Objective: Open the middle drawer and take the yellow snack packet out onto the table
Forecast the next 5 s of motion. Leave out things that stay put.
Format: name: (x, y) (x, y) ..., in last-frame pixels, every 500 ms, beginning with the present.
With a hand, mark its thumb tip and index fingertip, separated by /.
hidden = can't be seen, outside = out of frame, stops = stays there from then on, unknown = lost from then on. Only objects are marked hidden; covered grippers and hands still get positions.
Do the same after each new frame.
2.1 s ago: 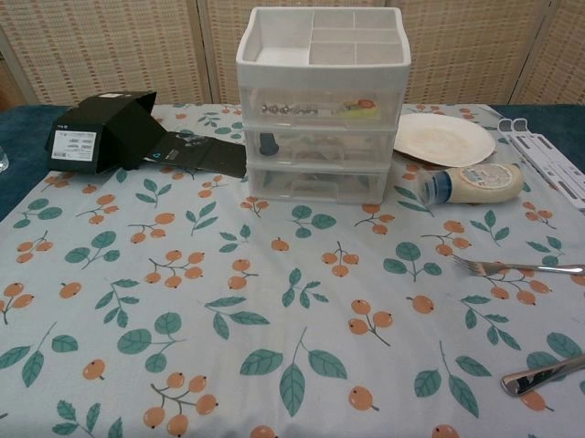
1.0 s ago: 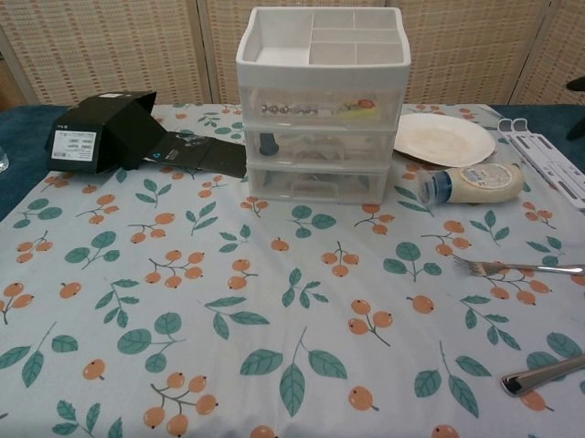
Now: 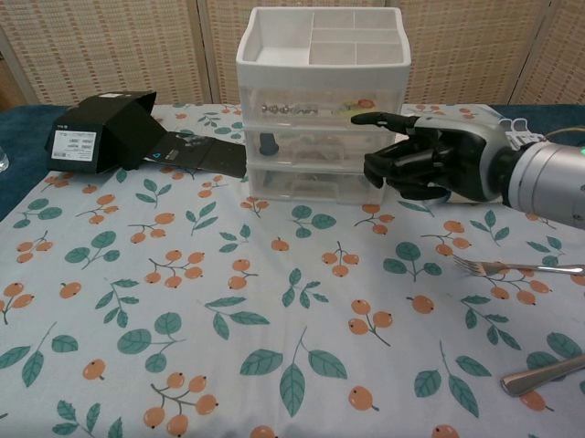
yellow snack packet: (358, 109) (358, 109) (358, 109) (356, 109) (353, 112) (354, 118) stops
clear plastic drawer: (322, 95) (322, 95) (322, 95) (320, 95) (318, 97) (317, 103) stops
silver bead strand: (290, 110) (290, 110) (290, 110) (288, 110) (284, 112) (282, 119) stops
five-fingered robot hand: (378, 185)/(352, 120) (339, 176)/(321, 118) (320, 172)/(305, 116) (309, 171)/(294, 120) (307, 174)/(287, 125) (310, 183)/(287, 133) (321, 197)/(296, 140) (347, 208)/(315, 139) (397, 185)/(340, 104) (418, 153)/(364, 85) (399, 151)/(354, 103)

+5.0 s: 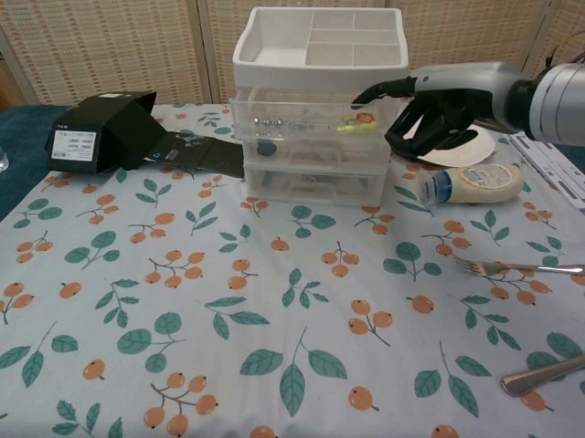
yellow snack packet: (356, 122) (356, 133) (356, 148) (357, 156) (358, 161) (356, 165) (356, 165) (356, 165) (356, 166) (355, 166) (345, 166)
clear plastic drawer: (319, 108) (317, 117) (315, 130) (315, 138) (316, 143) (314, 146) stops
silver bead strand: (283, 123) (280, 132) (276, 145) (275, 153) (274, 159) (274, 162) stops
five-fingered robot hand: (399, 151)/(354, 103) (399, 160)/(351, 130) (401, 170)/(350, 145) (404, 172)/(353, 148) (411, 157)/(358, 134) (412, 120)/(352, 114) (402, 92)/(352, 125) (401, 101)/(372, 144) (396, 112)/(375, 155) (395, 119)/(379, 164) (383, 120)/(369, 164)

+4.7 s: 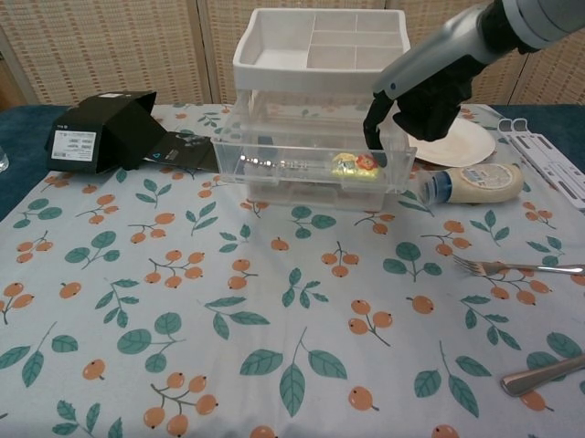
yellow snack packet: (355, 166) (339, 167) (331, 166) (329, 167) (313, 160) (297, 156) (286, 155) stops
five-fingered robot hand: (398, 121)/(383, 166) (373, 119)/(359, 163) (361, 109)/(346, 150) (370, 125)/(356, 172) (361, 124)/(342, 166) (348, 114)/(323, 151) (328, 77)/(292, 110) (298, 38)/(251, 53) (269, 76)/(228, 18) (295, 88)/(236, 23) (318, 114)/(257, 70)

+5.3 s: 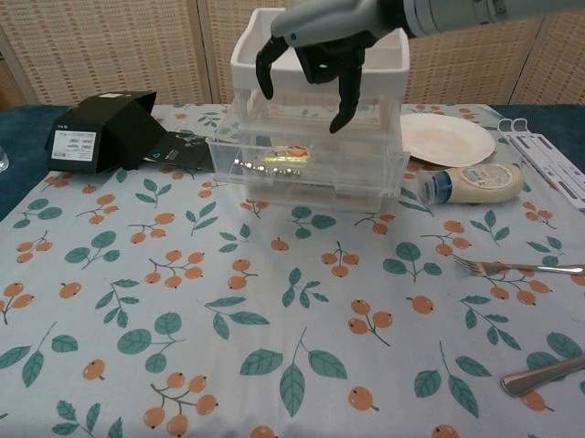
yellow snack packet: (286, 155) (286, 155) (286, 155) (286, 155) (286, 157) (283, 156) (280, 149) (280, 127) (305, 99) (377, 144) (411, 226)
five-fingered robot hand: (332, 130)/(270, 98) (335, 156)/(277, 130) (334, 163)/(277, 139) (326, 166)/(273, 144) (319, 164)/(280, 147) (311, 164)/(279, 148) (301, 155)/(279, 141) (300, 136)/(279, 118) (326, 114)/(304, 90) (395, 161)/(372, 132) (428, 241)/(407, 214)

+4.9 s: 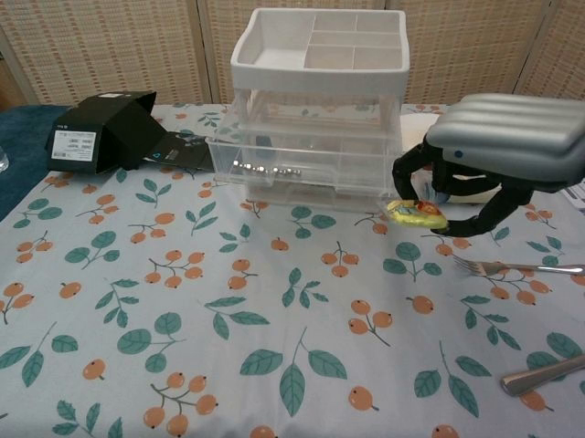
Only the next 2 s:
yellow snack packet: (417, 214) (389, 272) (378, 289) stops
five-fingered robot hand: (433, 230)/(412, 203) (408, 286)/(388, 262) (409, 271)/(342, 214) (564, 172)/(516, 129) outside

